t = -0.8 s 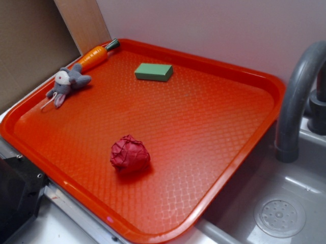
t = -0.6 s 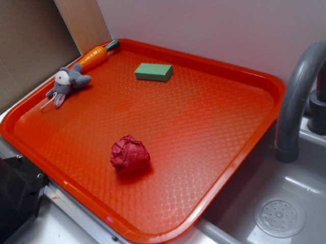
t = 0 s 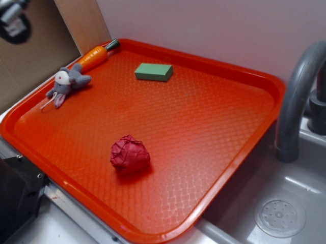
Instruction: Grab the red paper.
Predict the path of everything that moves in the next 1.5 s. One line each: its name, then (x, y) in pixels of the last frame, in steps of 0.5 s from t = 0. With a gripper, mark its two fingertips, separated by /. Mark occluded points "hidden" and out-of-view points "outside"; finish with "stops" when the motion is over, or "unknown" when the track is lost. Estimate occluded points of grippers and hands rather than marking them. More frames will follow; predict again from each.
crumpled red paper ball: (130, 155) (130, 156) (129, 163) (128, 170)
robot's right gripper: outside/(17, 34) (64, 56)/(91, 78) (119, 121)/(142, 147) (135, 160)/(155, 191)

